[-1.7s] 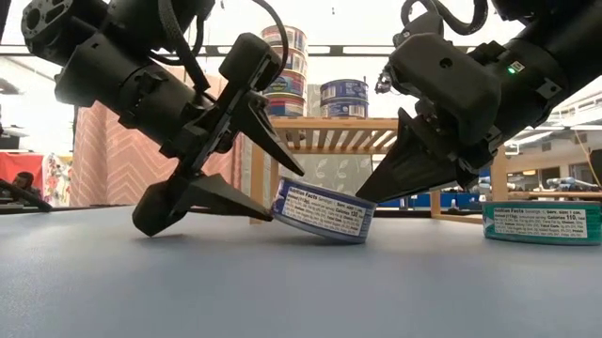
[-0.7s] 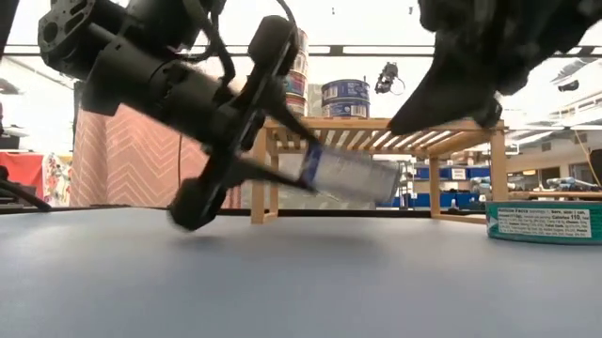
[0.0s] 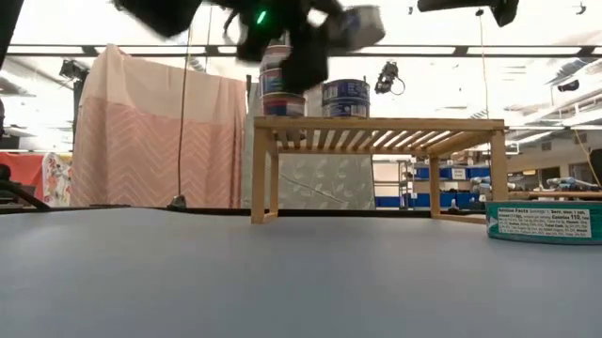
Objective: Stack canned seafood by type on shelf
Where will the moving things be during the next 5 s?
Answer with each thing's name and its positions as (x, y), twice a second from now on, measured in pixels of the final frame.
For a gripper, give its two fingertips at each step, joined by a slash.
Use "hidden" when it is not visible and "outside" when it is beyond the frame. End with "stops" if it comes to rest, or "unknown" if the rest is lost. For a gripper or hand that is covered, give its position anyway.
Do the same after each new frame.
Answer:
blue tuna can: (356, 28) (360, 29) (364, 30) (365, 31) (357, 41) (356, 57) (354, 63) (351, 64) stops
robot's left gripper: (347, 42)/(345, 22) (353, 22)/(353, 5) (336, 41)/(338, 26) (364, 34)/(364, 18) (357, 39)/(357, 23) (359, 60)/(357, 45) (356, 69)/(355, 54) (353, 65)/(352, 51) (353, 74)/(351, 44) (356, 74)/(352, 39) (353, 71)/(354, 36)
robot's right gripper: (419, 9)/(419, 9) outside outside outside outside outside outside outside outside outside outside/(432, 6)

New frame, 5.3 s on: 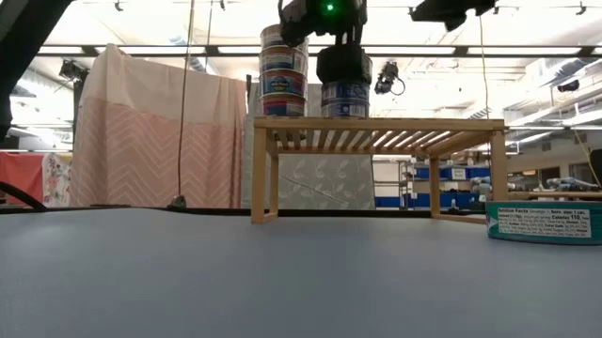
robot's left gripper: (354, 74)/(356, 40) (360, 81)/(363, 48) (347, 67)/(352, 35) (348, 66)/(354, 35) (346, 70)/(355, 39) (354, 72)/(364, 42) (362, 56)/(385, 21) outside outside outside outside
robot's right gripper: (418, 8)/(413, 15) (413, 20)/(407, 24) (411, 46)/(406, 50) (382, 58)/(381, 58) (372, 68)/(372, 68) (372, 69)/(372, 69) (382, 58)/(382, 58) (494, 60)/(494, 60) (465, 82)/(465, 82) (485, 152)/(485, 152) (367, 87)/(367, 87)

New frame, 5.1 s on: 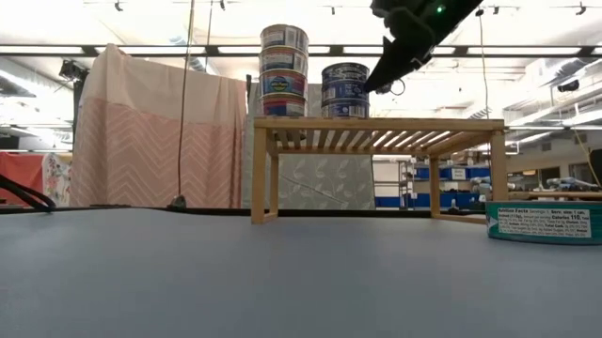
blue tuna can: (345, 75) (345, 77) (344, 79) (345, 87) (345, 94) stops
blue tuna can: (345, 92) (345, 94) (344, 96) (345, 103) (345, 108) stops
robot's right gripper: (365, 91)/(365, 91) (350, 111)/(350, 111) (349, 115)/(349, 115) (350, 122)/(350, 122) (348, 119)/(348, 119) (334, 57)/(334, 57) outside outside outside outside outside

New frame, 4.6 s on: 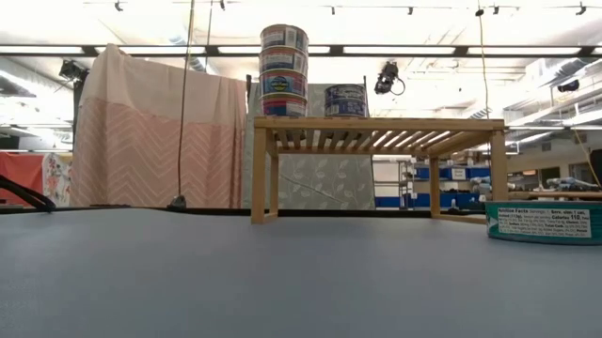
robot's left gripper: outside outside outside outside outside outside outside (168, 32)/outside (183, 42)/outside (172, 66)/(171, 8) (170, 92)/(177, 36)
robot's right gripper: outside outside (552, 11)/(552, 11) outside (529, 15)/(529, 15) (538, 94)/(538, 94) outside outside outside outside (542, 72)/(542, 73)

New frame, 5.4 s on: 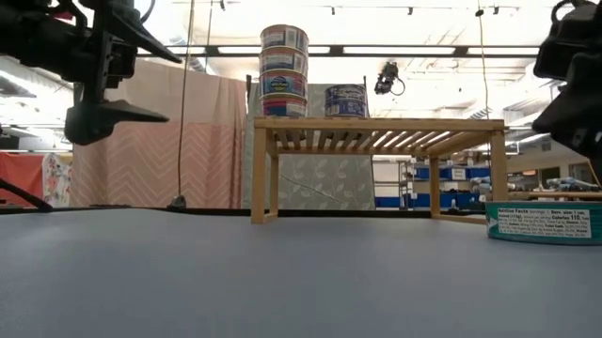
teal seafood can: (546, 223) (546, 223) (546, 223) (471, 222) (406, 221) (385, 221) (385, 221) (385, 221) (388, 221) (379, 220) (368, 220)
robot's left gripper: (167, 117)/(180, 60) (180, 113)/(192, 53) (191, 85)/(194, 21) (190, 88)/(193, 24) (189, 87)/(192, 21) (196, 110)/(203, 40) (241, 118)/(255, 41) (251, 158)/(274, 89) (250, 181)/(277, 118) (261, 181)/(288, 123) (263, 178)/(288, 129)
robot's right gripper: (539, 126)/(539, 126) (559, 167)/(559, 167) (569, 190)/(569, 190) (537, 213)/(537, 213) (356, 151)/(356, 152) (395, 121)/(395, 121) (410, 166)/(411, 166) (411, 197)/(412, 197) (419, 204)/(419, 204) (417, 205)/(417, 205) (399, 214)/(399, 215)

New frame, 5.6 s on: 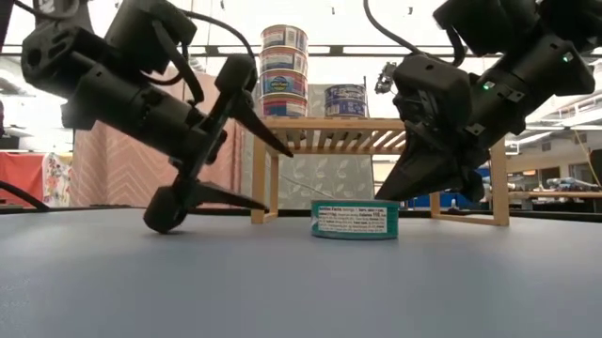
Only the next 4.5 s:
robot's left gripper: (265, 205)/(292, 155) (287, 204)/(312, 150) (291, 217)/(322, 166) (288, 222)/(320, 171) (293, 224)/(327, 177) (311, 228)/(345, 181) (319, 241)/(355, 194) (319, 246)/(356, 197) (317, 253)/(357, 202) (305, 264)/(349, 215)
robot's right gripper: (387, 220)/(387, 220) (391, 222)/(391, 222) (391, 222)/(391, 222) (394, 222)/(394, 222) (392, 223)/(392, 223) (395, 223)/(395, 223) (396, 224)/(396, 224) (397, 228)/(397, 228) stops

